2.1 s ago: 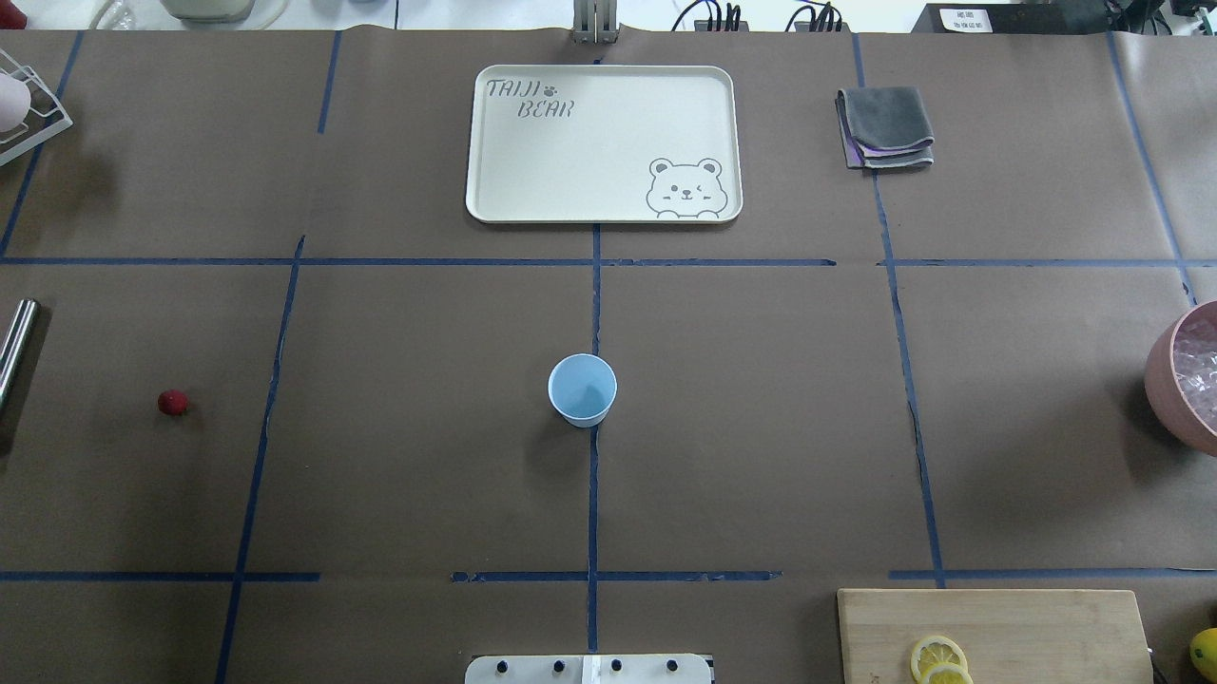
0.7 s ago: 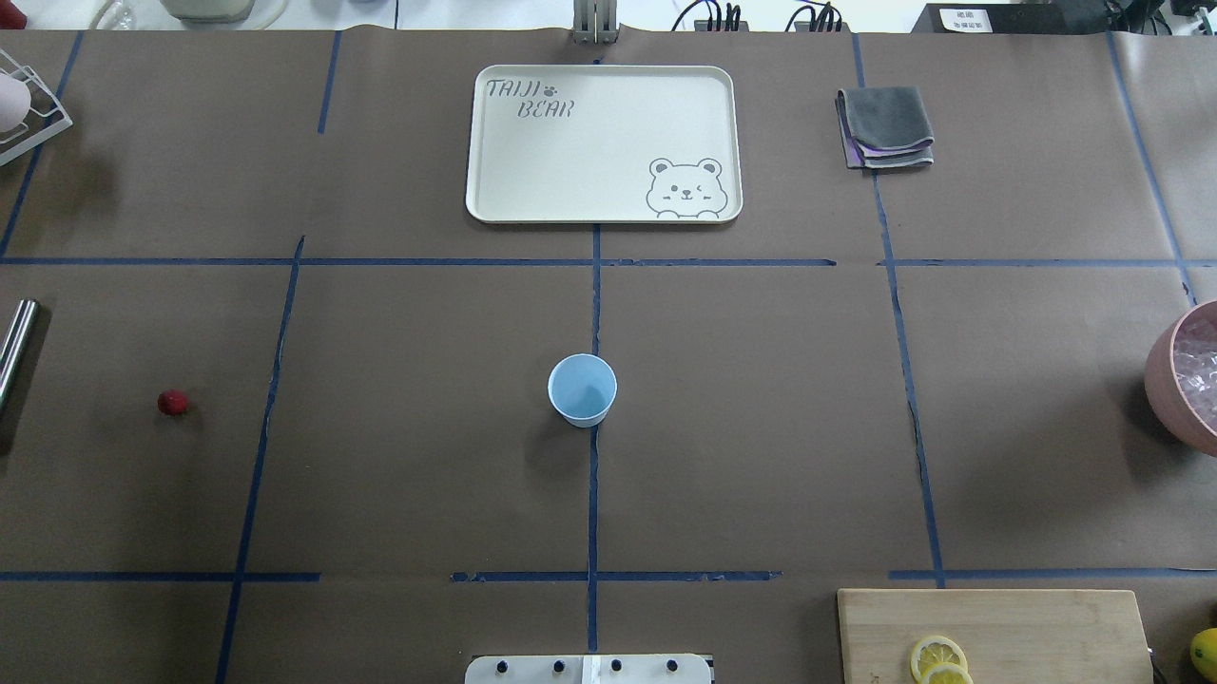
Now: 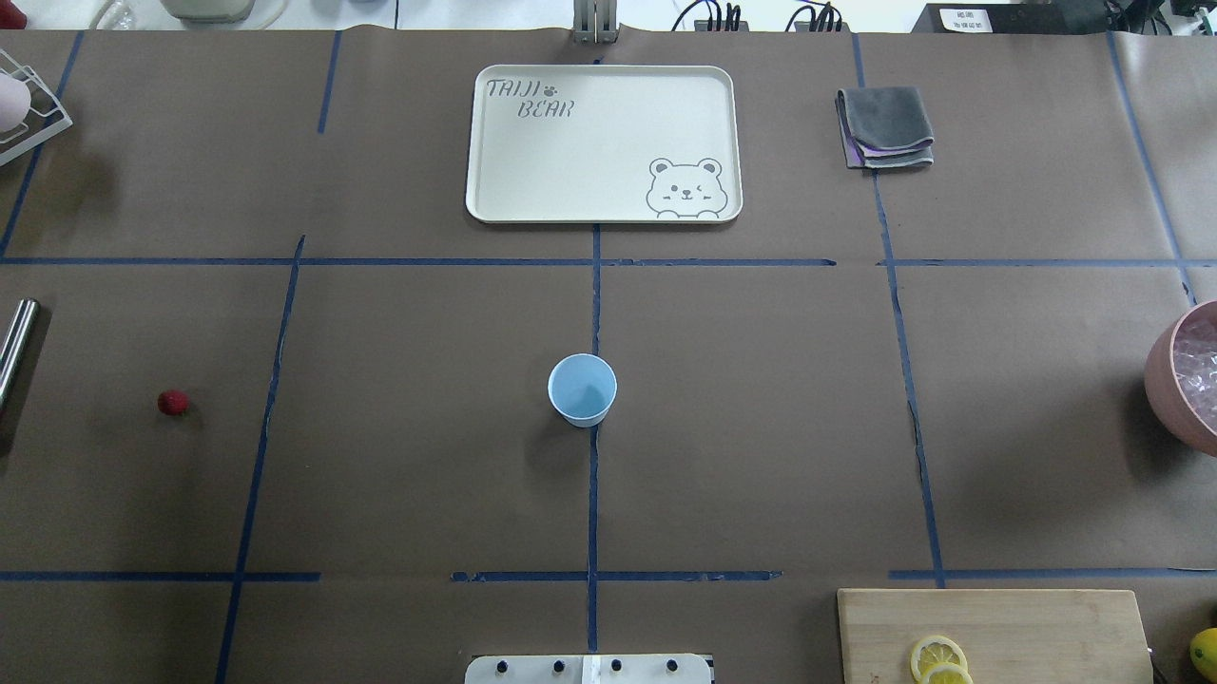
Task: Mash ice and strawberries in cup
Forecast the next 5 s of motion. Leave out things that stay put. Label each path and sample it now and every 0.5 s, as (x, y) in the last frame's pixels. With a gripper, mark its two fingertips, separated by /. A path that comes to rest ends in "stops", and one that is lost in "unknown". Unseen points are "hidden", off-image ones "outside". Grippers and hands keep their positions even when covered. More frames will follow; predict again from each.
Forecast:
robot's right gripper: outside outside outside outside outside outside outside outside outside outside (1188, 349)/(1210, 356)

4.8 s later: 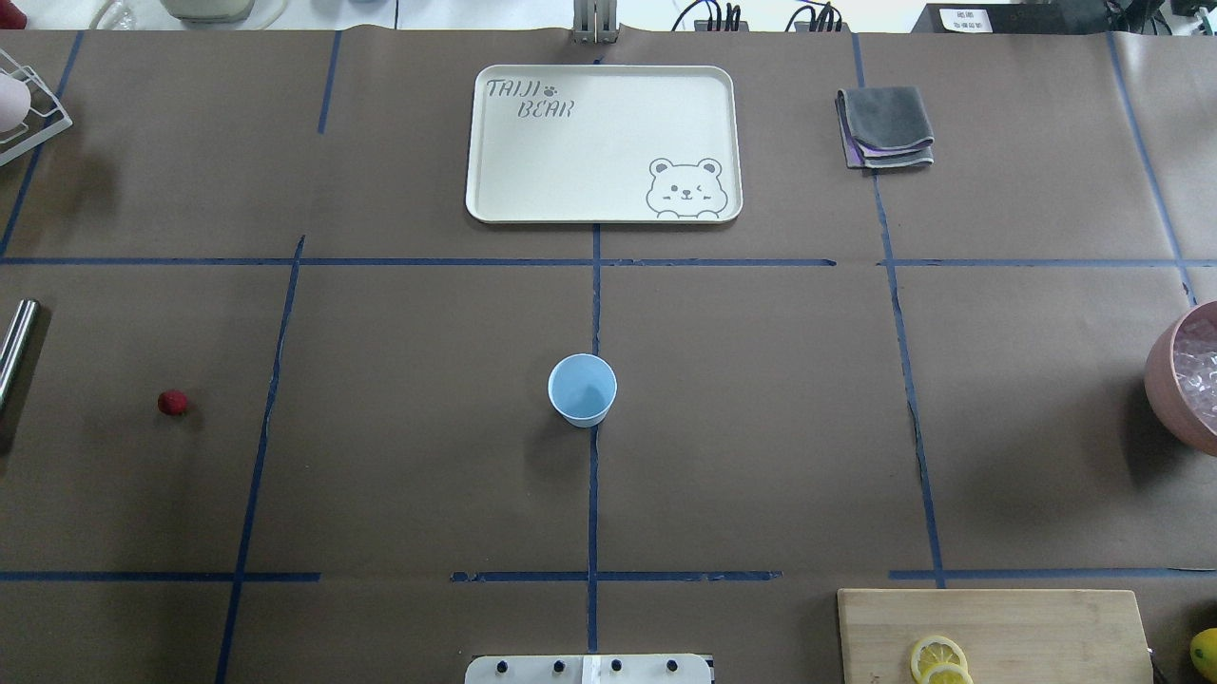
clear ice cube: hidden (1038, 310) (846, 323) (664, 343) (593, 375) (583, 395) (574, 403) stops
robot's right gripper: outside (1063, 308)/(1083, 319) (774, 319)/(792, 333) (612, 345)/(628, 360) (586, 364)/(602, 378) (571, 359)/(602, 385) (579, 337)/(620, 373) (751, 283)/(811, 332) (978, 304)/(1051, 327) (1140, 332)/(1215, 321) outside

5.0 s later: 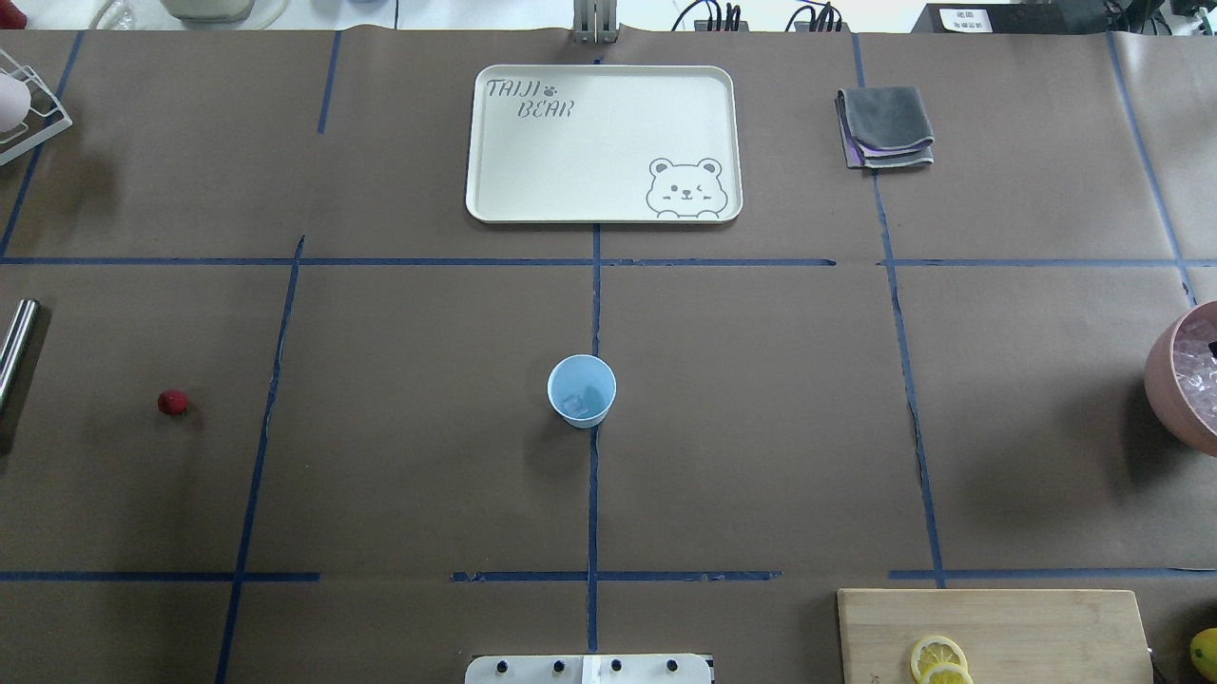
clear ice cube: hidden hidden hidden hidden hidden hidden hidden (1002, 276) (899, 287) (691, 346) (579, 385)
robot's right gripper: outside outside outside (1210, 366)/outside (1209, 367)/outside outside (1205, 329)/outside (1083, 278)/(1098, 283) (873, 269)/(886, 280) (657, 354)/(671, 366) (564, 372)/(578, 383)

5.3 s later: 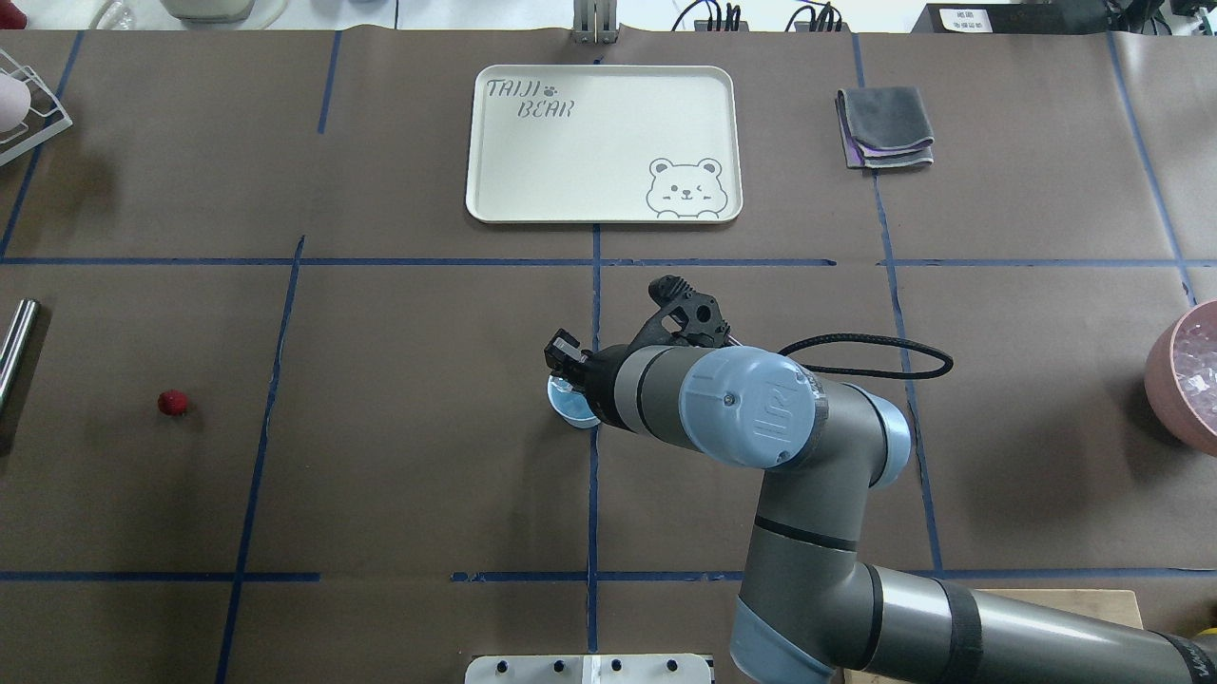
robot's right gripper: (561, 371)/(575, 383) (560, 364)/(590, 389) (646, 344)/(683, 375) (859, 337)/(925, 371) (1100, 344)/(1173, 359) outside outside outside outside outside outside

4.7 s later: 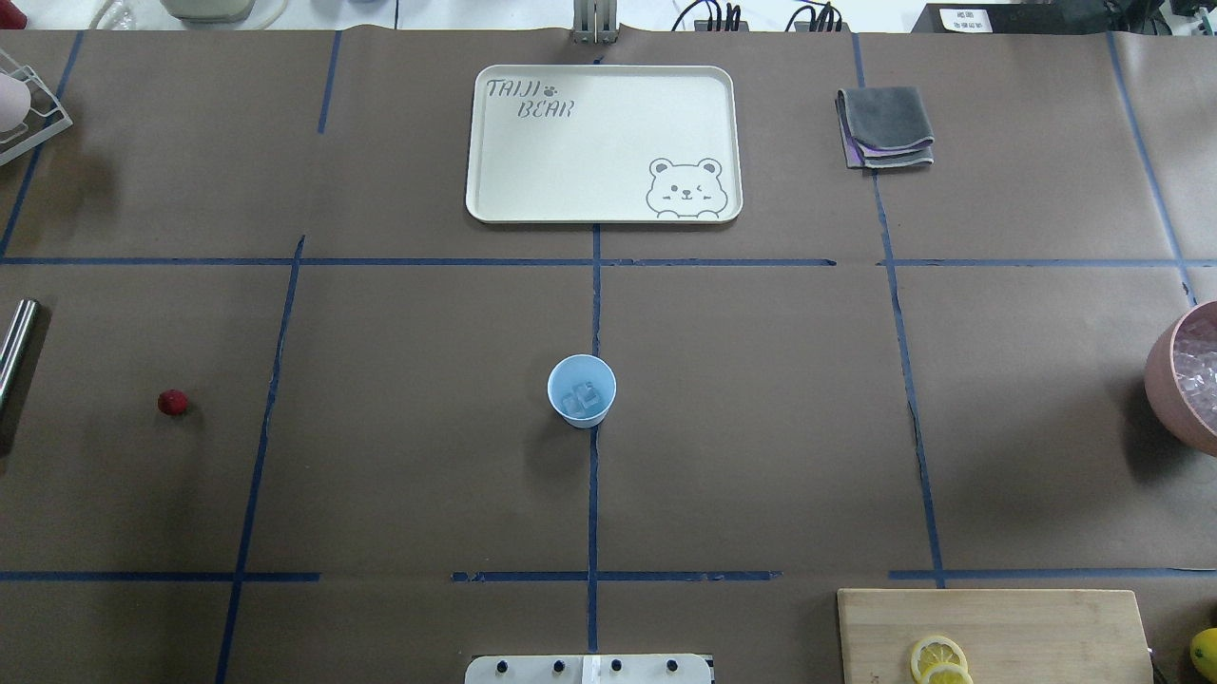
clear ice cube: hidden hidden hidden hidden (1030, 319) (852, 338) (675, 357) (580, 367) hidden hidden hidden
robot's right gripper: outside outside outside (1214, 340)/outside (1004, 294)/(1022, 307) (746, 309)/(764, 325) (603, 343)/(621, 359) (581, 378)/(599, 393) (578, 383)/(598, 400) (573, 368)/(610, 401) (702, 313)/(765, 364)

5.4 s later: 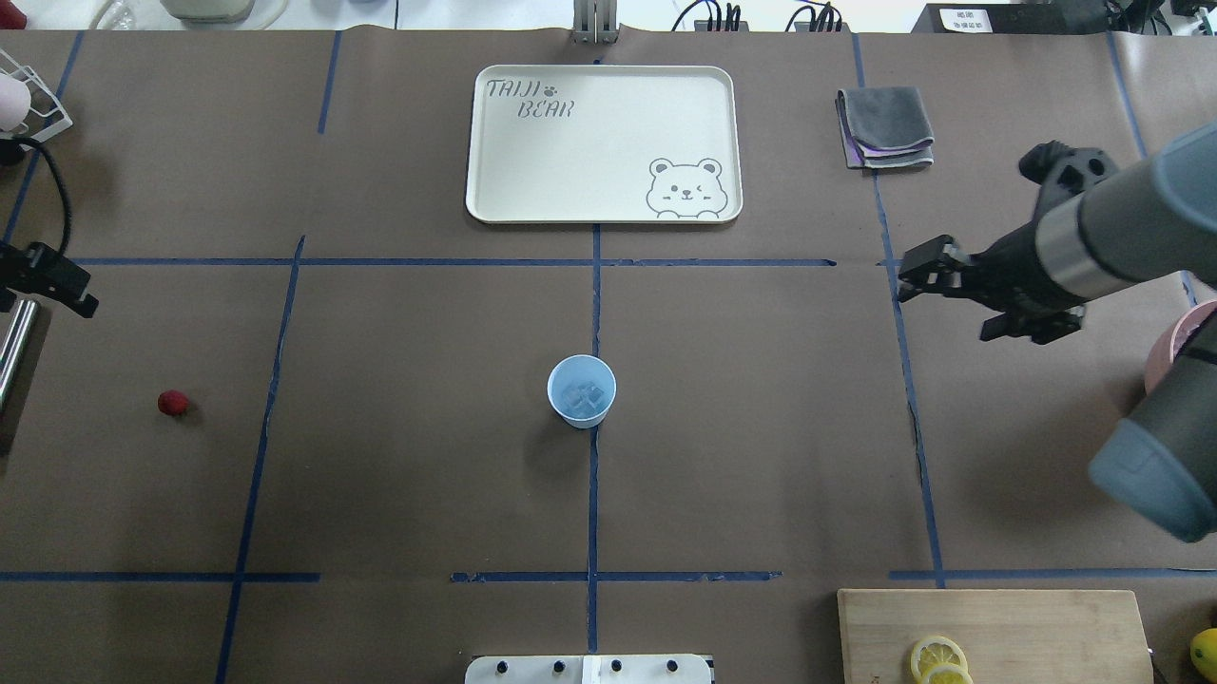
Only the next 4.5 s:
red strawberry: (173, 403) (173, 403) (173, 403) (173, 403) (173, 403) (173, 403) (197, 394) (322, 392) (502, 403) (578, 407)
robot's left gripper: (12, 303)/(88, 310) (99, 366)/(176, 373) (121, 396)/(193, 402) (136, 401)/(207, 406) (144, 398)/(210, 404) (158, 399)/(205, 403) (186, 393)/(210, 394) (306, 372)/(329, 368) (520, 405)/(544, 398) (575, 403)/(598, 397)
robot's right gripper: (888, 297)/(962, 334) (1008, 282)/(1088, 309) (1014, 279)/(1094, 306) (1016, 278)/(1096, 305) (1016, 276)/(1096, 303) (1016, 275)/(1096, 302) (1015, 274)/(1095, 301) (1017, 271)/(1096, 299) stops

